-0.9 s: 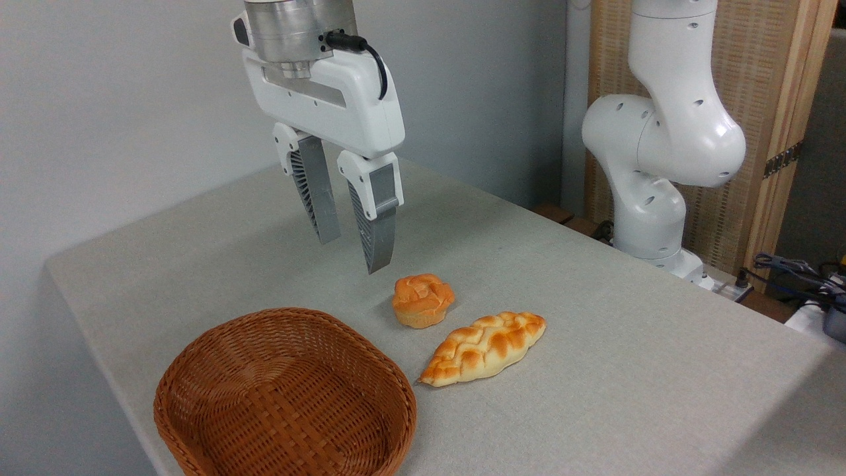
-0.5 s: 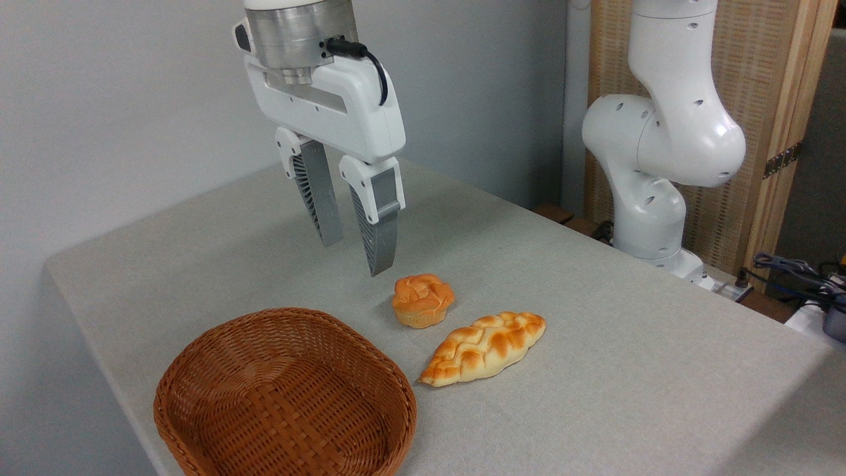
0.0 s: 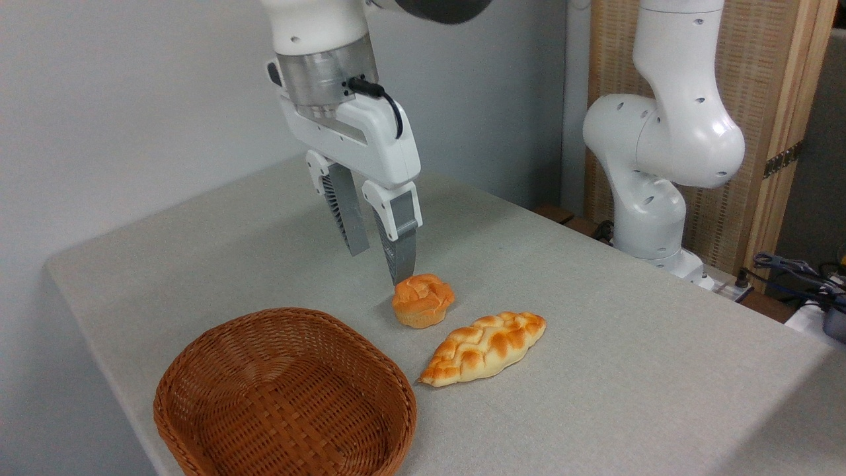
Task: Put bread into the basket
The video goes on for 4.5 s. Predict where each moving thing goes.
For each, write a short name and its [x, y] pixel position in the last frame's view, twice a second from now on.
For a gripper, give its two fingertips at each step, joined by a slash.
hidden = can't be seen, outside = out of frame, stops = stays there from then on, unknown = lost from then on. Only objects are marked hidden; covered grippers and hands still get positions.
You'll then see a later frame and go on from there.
round orange bread muffin: [422, 300] [422, 300] [421, 301] [420, 304] [387, 288] [297, 284] [273, 374] [270, 391] stops
white robot gripper with gray fingers: [360, 251]/[404, 282] [415, 270]/[440, 301] [413, 281]/[434, 312] [416, 299]/[427, 315] [381, 276]/[391, 291] [293, 270]/[301, 284] [259, 330]/[264, 358] [260, 312]/[275, 343] [295, 268]/[325, 300] [338, 237]/[379, 267]

